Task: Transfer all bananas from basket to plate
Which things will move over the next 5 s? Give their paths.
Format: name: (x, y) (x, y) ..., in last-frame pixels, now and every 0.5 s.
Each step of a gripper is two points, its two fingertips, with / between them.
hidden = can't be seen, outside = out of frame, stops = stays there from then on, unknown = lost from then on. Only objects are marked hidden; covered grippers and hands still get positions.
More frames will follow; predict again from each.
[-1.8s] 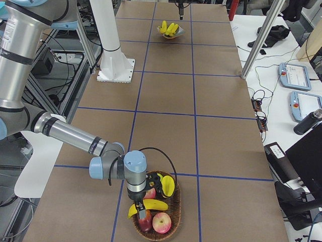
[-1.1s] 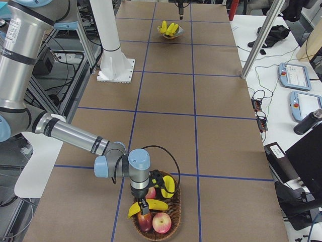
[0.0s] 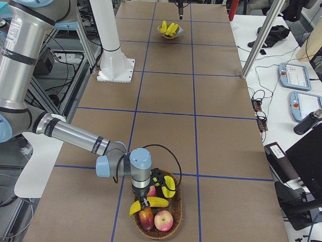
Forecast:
yellow banana: (148, 204) (152, 201) (167, 181) (184, 158) (195, 132) (194, 100) (193, 68) (190, 58) (185, 53) (181, 47) (181, 45)
robot's left gripper: (179, 15)/(179, 20) (179, 15)/(179, 20) (179, 15)/(179, 20) (180, 16)/(180, 21) (183, 18)/(184, 23) (185, 26)/(188, 30) (184, 33)/(188, 35) (184, 37)/(188, 37) (184, 37)/(188, 37) (181, 38)/(186, 36) (176, 40)/(182, 38)
robot's right gripper: (140, 201)/(143, 208) (143, 199)/(147, 206) (152, 194)/(156, 201) (173, 167)/(176, 174) (189, 126)/(191, 133) (191, 84)/(191, 90) (185, 61)/(185, 66) (179, 52)/(179, 58) (173, 46)/(174, 52) (170, 42)/(170, 48) (170, 39)/(170, 45)

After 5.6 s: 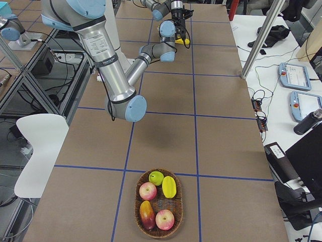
yellow banana: (180, 41) (180, 40) (180, 38) (179, 36) (179, 33) (177, 30) (175, 29) (172, 27) stops
robot's left gripper: (174, 41)/(180, 38) (173, 41)/(179, 39) (173, 42)/(179, 39) (175, 43)/(177, 41) (175, 41)/(178, 40) (176, 34)/(179, 34) (174, 28)/(177, 29) stops
robot's right gripper: (169, 37)/(170, 43) (169, 35)/(170, 41) (168, 34)/(169, 40) (168, 33)/(169, 41) (166, 33)/(169, 47) (170, 44)/(172, 57) (174, 55)/(176, 69) (176, 59)/(177, 72) (176, 59)/(178, 72) (177, 60)/(178, 73) (178, 63)/(179, 77)

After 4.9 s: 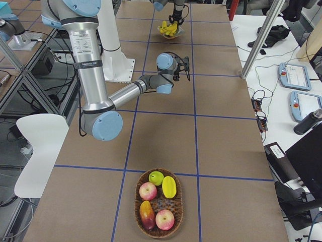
robot's left gripper: (171, 28)/(175, 29) (169, 26)/(178, 28) (169, 26)/(178, 28) (175, 21)/(183, 24) (182, 12)/(188, 16) (186, 4)/(189, 9) outside/(188, 4) outside/(184, 4) outside/(182, 3) outside/(180, 3) outside/(178, 3)
robot's right gripper: (178, 63)/(179, 76) (179, 63)/(179, 77) (180, 64)/(181, 77) (187, 78)/(186, 92) (195, 101)/(195, 117) (200, 124)/(202, 141) (195, 145)/(201, 162) (184, 155)/(190, 172) (182, 152)/(187, 170) stops

